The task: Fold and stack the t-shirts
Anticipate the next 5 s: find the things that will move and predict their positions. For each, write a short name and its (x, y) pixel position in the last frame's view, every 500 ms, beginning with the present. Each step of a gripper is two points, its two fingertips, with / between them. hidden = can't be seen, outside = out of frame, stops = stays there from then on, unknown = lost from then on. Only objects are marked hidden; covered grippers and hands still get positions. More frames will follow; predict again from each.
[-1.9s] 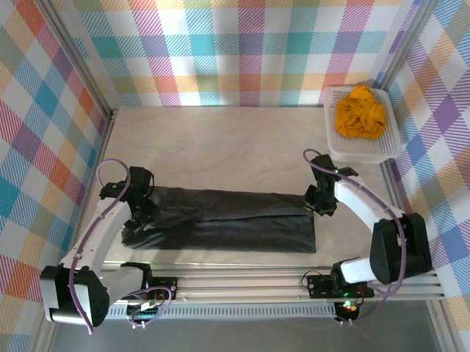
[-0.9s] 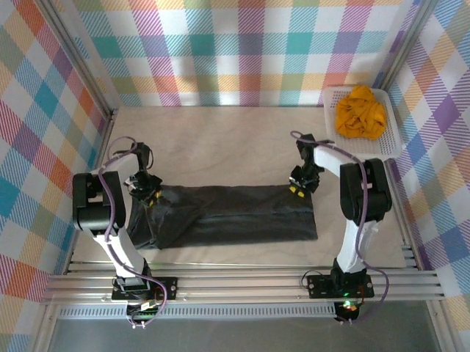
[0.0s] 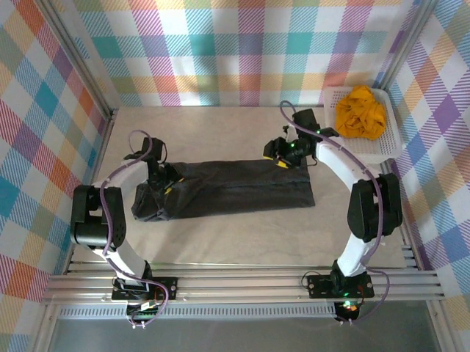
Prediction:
robot's left gripper: (170, 188)/(180, 180) (177, 190)/(181, 186) (182, 191)/(182, 191) (199, 214)/(206, 204) (181, 197)/(185, 188) (194, 210)/(196, 206) (206, 217)/(210, 211) (168, 208)/(173, 196) (174, 196)/(175, 193) (186, 223)/(189, 221) (157, 220)/(167, 209)
robot's right gripper: (265, 156)/(276, 162) (265, 162)/(275, 168) (266, 165)/(275, 171) (267, 172)/(276, 178) (264, 172)/(273, 178) (258, 175)/(267, 181) (258, 175)/(267, 180) (257, 177)/(266, 182) (253, 171)/(261, 177) (253, 171)/(260, 177) (259, 168)/(267, 174)

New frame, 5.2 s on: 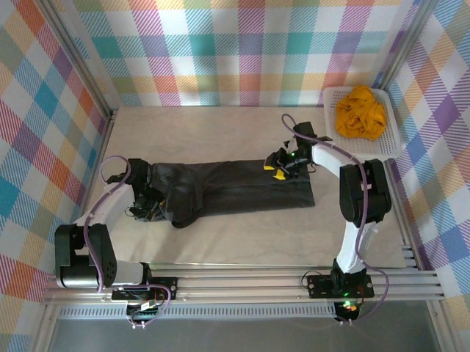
dark gray t-shirt: (222, 188) (222, 188) (222, 188) (222, 188) (222, 188) (222, 188) (221, 188) (219, 189) (226, 187) (236, 183) (246, 180)
robot's left gripper: (153, 214)/(160, 205) (156, 204)/(161, 199) (157, 201)/(157, 201) (146, 187)/(146, 187) (137, 184)/(141, 181) (148, 195)/(153, 190) (141, 215)/(143, 213) (151, 192)/(156, 186) (173, 186)/(176, 181) (221, 136)/(225, 131) (235, 132)/(244, 121)
robot's right gripper: (266, 168)/(273, 174) (272, 171)/(279, 178) (273, 175)/(281, 181) (274, 176)/(282, 182) (274, 176)/(282, 182) (275, 174)/(284, 178) (272, 175)/(281, 180) (273, 174)/(282, 178) (281, 172)/(289, 175) (265, 216)/(274, 220) (252, 213)/(262, 221)

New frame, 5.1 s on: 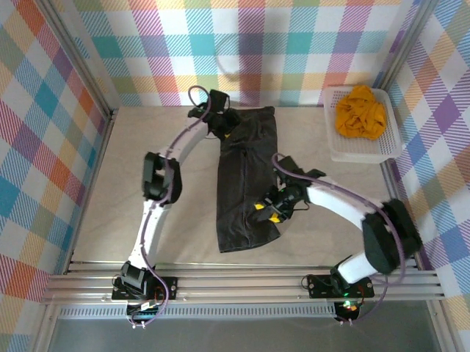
dark gray t-shirt: (248, 180) (248, 180) (248, 180) (248, 186) (247, 171) (247, 163) (247, 158) (247, 158) (247, 153) (244, 168) (242, 179)
robot's left gripper: (230, 133)/(240, 123) (209, 233)/(222, 226) (229, 242)/(229, 242) (222, 252)/(222, 252) (221, 221)/(222, 220) (222, 170)/(223, 169) (205, 181)/(215, 169) (219, 201)/(226, 191) (226, 187)/(226, 187) (223, 139)/(224, 138) (216, 232)/(217, 231)
robot's right gripper: (259, 208)/(270, 217) (270, 226)/(282, 230) (269, 232)/(269, 232) (277, 251)/(278, 251) (275, 219)/(275, 219) (270, 163)/(270, 163) (275, 159)/(288, 170) (269, 194)/(281, 205) (272, 186)/(272, 186) (274, 144)/(274, 144) (276, 224)/(276, 224)

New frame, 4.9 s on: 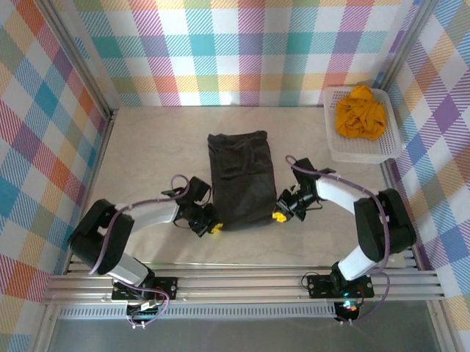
dark gray t-shirt: (242, 181) (241, 170) (240, 159) (240, 155) (239, 152) (239, 152) (239, 152) (234, 148) (185, 136) (150, 128) (144, 125)
robot's left gripper: (219, 227)/(219, 226) (215, 214)/(215, 213) (209, 148)/(210, 148) (203, 141)/(210, 129) (243, 186)/(251, 168) (234, 179)/(237, 160) (257, 179)/(258, 159) (261, 167)/(261, 165) (202, 148)/(202, 146) (162, 140)/(163, 138) (155, 146)/(164, 125)
robot's right gripper: (276, 217)/(276, 217) (276, 205)/(276, 205) (268, 141)/(268, 141) (265, 123)/(272, 133) (280, 147)/(288, 159) (277, 159)/(286, 170) (279, 155)/(287, 167) (285, 157)/(293, 168) (287, 158)/(294, 169) (287, 159)/(294, 170) (283, 144)/(296, 161)

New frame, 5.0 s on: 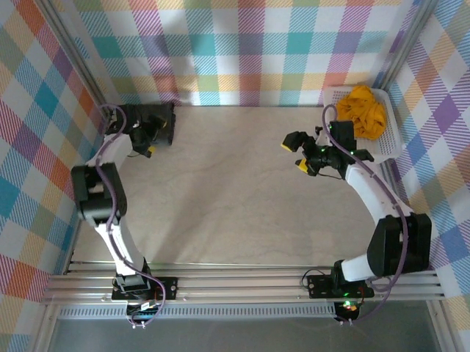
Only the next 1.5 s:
robot's left gripper: (155, 146)/(165, 125) (116, 190)/(139, 172) (135, 195)/(159, 186) (144, 185)/(168, 180)
robot's right gripper: (283, 144)/(296, 162) (322, 161)/(346, 174) (318, 177)/(343, 183) (314, 173)/(338, 175)

